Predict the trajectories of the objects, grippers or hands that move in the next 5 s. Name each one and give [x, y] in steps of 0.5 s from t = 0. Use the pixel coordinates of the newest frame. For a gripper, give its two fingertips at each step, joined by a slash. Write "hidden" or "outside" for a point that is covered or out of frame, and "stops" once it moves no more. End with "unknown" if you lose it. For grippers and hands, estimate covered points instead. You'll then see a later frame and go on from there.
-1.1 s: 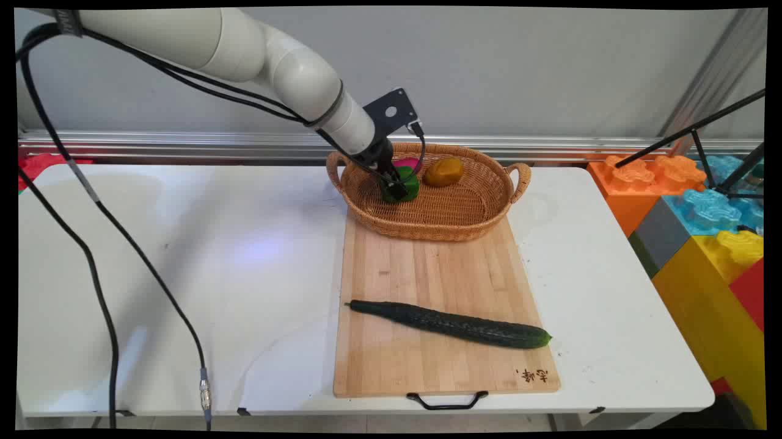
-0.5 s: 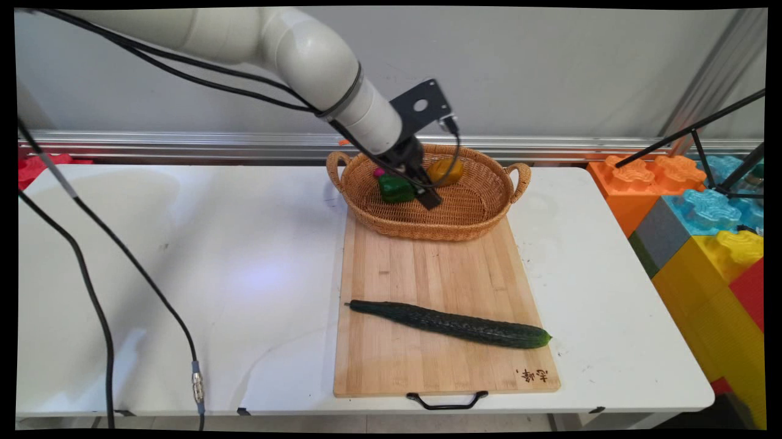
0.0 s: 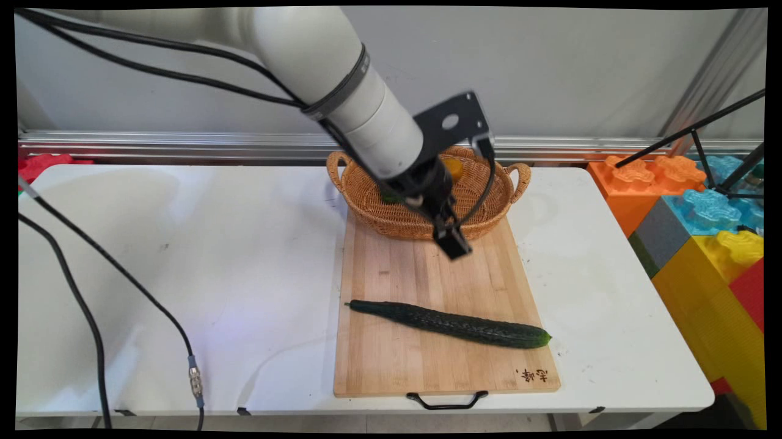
dark green cucumber: [450, 324] [450, 324] [450, 324] [450, 324] [450, 322] [456, 317] [472, 268] [492, 199] [459, 169] [441, 177] [440, 186]
black robot gripper: [459, 255]/[452, 227] [424, 326]/[423, 294] [418, 344]/[420, 311] [418, 344]/[423, 312] [417, 336]/[422, 312] [422, 329]/[426, 308] [439, 282]/[440, 262] [461, 215]/[459, 195] [438, 183]/[434, 168] [426, 190]/[421, 175] [424, 200]/[419, 184]

